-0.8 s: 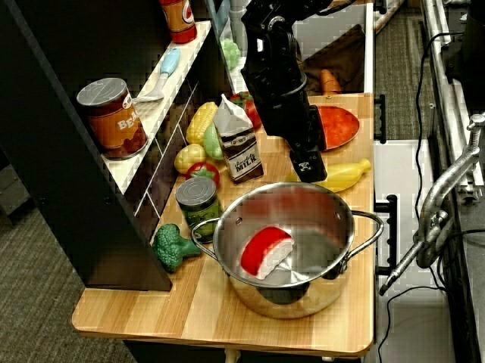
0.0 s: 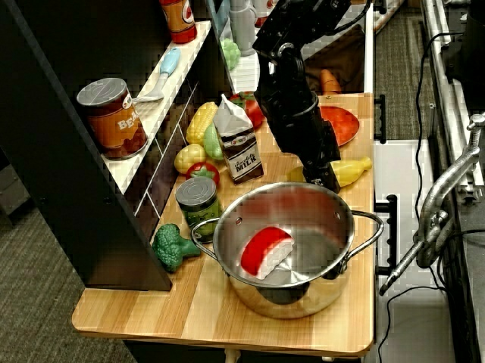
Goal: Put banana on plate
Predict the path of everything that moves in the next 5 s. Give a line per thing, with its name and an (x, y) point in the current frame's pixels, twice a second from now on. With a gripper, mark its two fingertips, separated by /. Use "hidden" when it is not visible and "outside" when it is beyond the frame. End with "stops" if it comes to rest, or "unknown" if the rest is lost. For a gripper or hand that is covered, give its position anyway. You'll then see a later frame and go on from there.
yellow toy banana: (332, 173) (328, 163) (325, 154) (330, 142) (340, 128) (345, 121) (344, 116) (337, 117) (333, 121) stops
black robot gripper: (330, 192)/(333, 163) (326, 185)/(330, 156) (322, 179)/(326, 149) (327, 167)/(332, 138) (338, 150)/(343, 123) (342, 143)/(347, 116) (340, 137)/(345, 111) (333, 137)/(339, 111) (330, 140)/(336, 114) stops

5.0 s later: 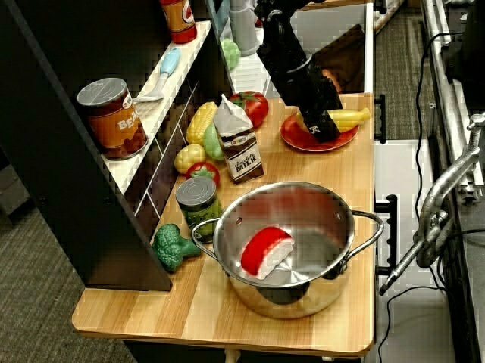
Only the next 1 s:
black robot gripper: (330, 140)/(336, 114) (331, 134)/(337, 108) (332, 129)/(338, 102)

